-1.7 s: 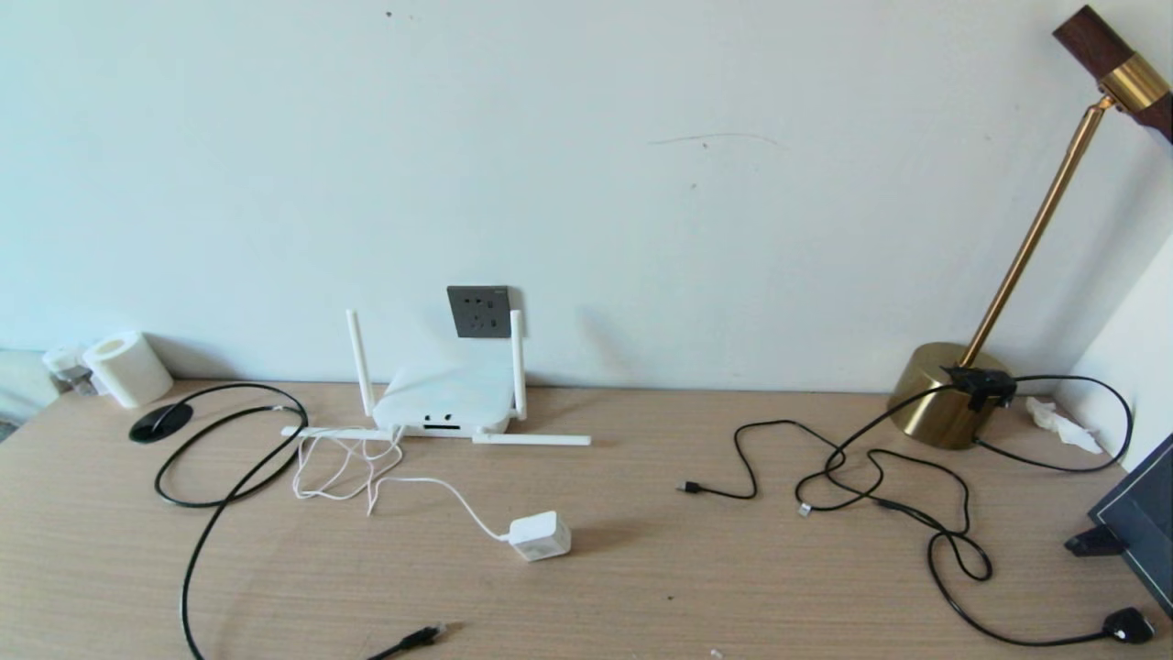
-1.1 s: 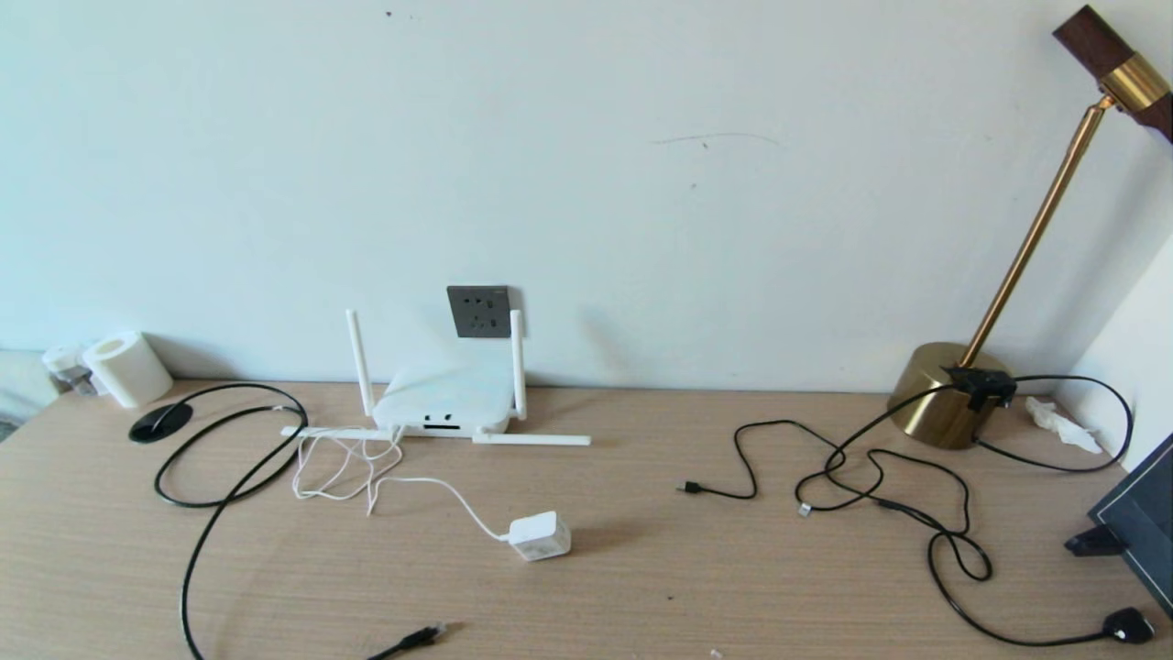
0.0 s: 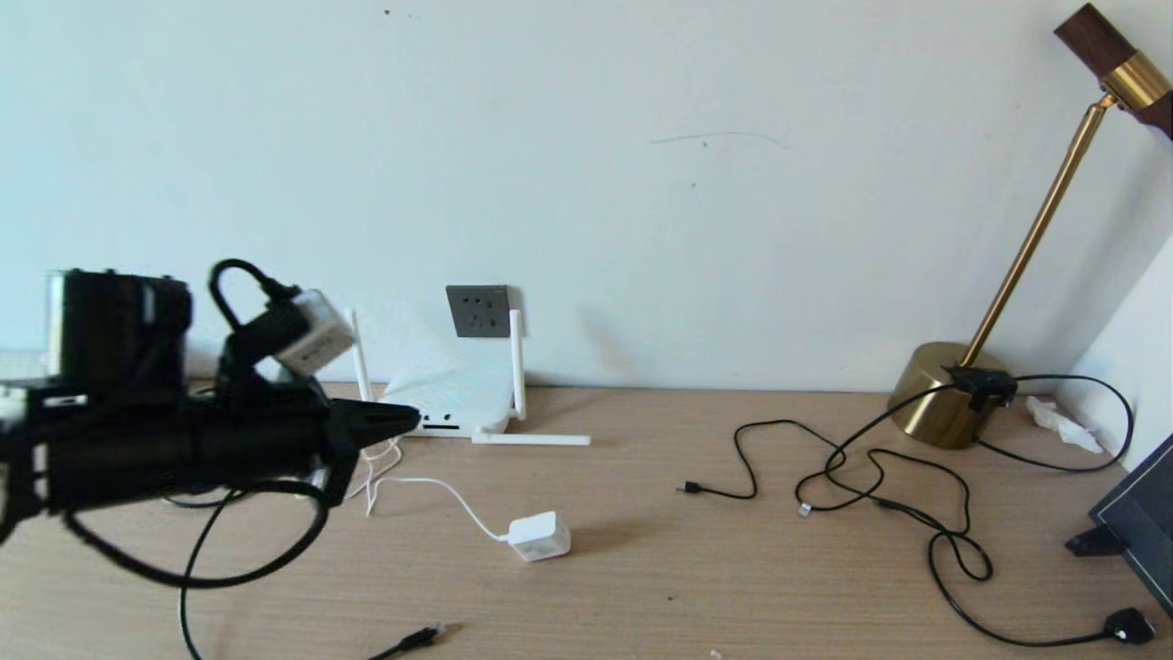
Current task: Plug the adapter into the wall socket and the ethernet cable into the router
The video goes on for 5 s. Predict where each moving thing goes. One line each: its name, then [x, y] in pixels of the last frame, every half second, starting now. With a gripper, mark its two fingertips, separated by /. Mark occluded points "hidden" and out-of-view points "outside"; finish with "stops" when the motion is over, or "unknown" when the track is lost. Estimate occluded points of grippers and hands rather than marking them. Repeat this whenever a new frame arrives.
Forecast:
white power adapter: [539, 535] [539, 535] [539, 535] [539, 535] [539, 535] [539, 535] [539, 535] [539, 535] [539, 535] [540, 534] [526, 515]
robot's left gripper: [403, 414]/[405, 416] [483, 456]/[484, 458] [518, 470]/[515, 517] [516, 480]/[509, 554] [518, 481]/[509, 561] [531, 484]/[524, 562] [536, 489]/[529, 567] [546, 493]/[541, 571] [544, 497]/[541, 569] [545, 521]/[544, 542] [539, 516]/[538, 538]

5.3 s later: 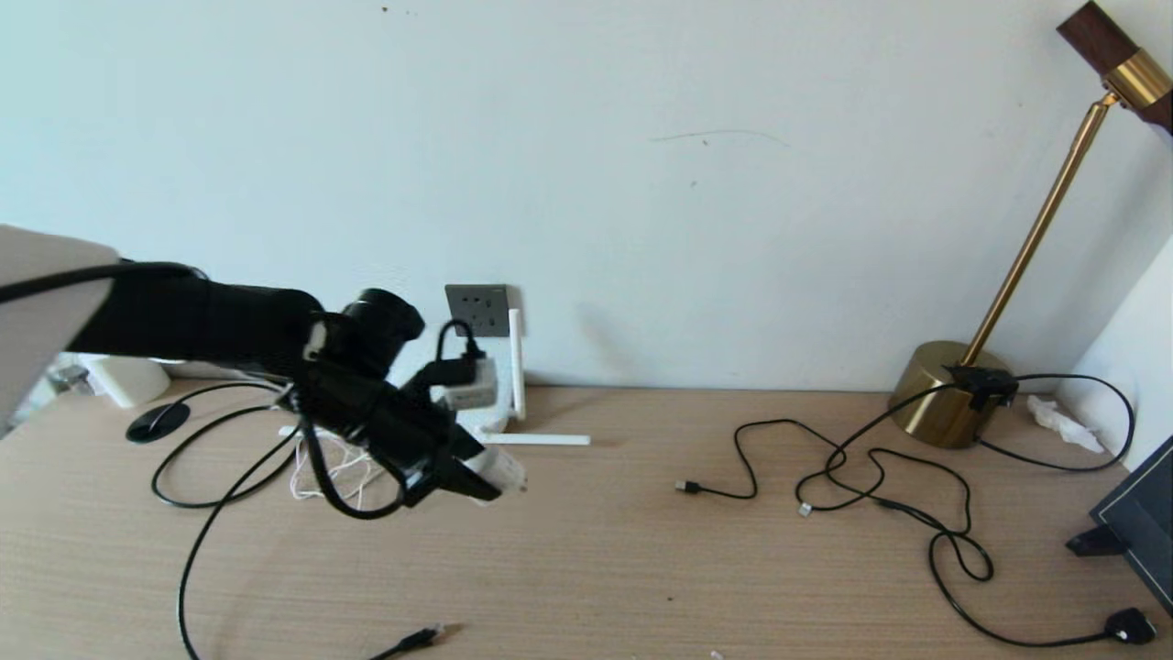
white power adapter: [491, 473] [349, 427] [307, 397] [301, 367] [313, 360] [325, 367] [328, 373] [326, 376] [325, 374] [357, 364] [394, 353]
robot's left gripper: [495, 469]/[495, 491] [356, 426]/[360, 444] [301, 377]/[310, 384] [307, 373]/[324, 379] [309, 357]/[332, 361] [318, 362]/[343, 366] [321, 372]/[346, 376] [318, 375]/[343, 380] [311, 376]/[337, 379] [343, 354]/[368, 357] [387, 346]/[409, 349]

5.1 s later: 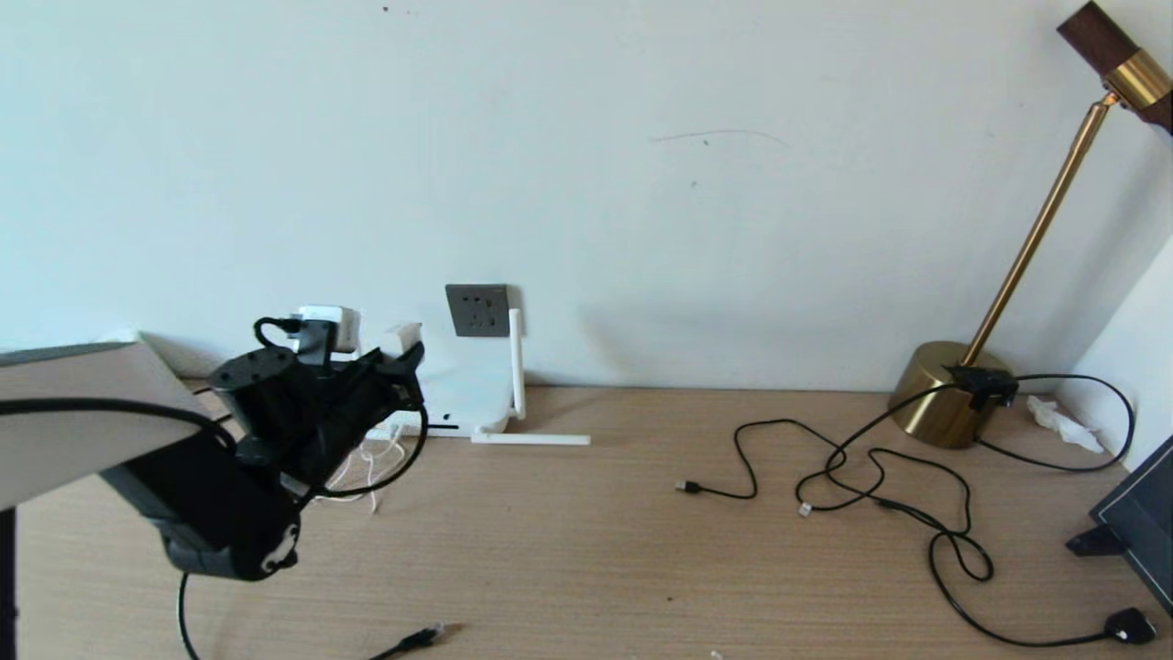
white power adapter: [400, 352] [436, 340] [459, 327] stops
robot's left gripper: [395, 346]/[417, 348] [431, 337]/[453, 339] [454, 323]/[475, 325] [459, 319]/[480, 320] [455, 320]/[476, 321] [447, 324]/[468, 324] [449, 322]/[470, 322] stops

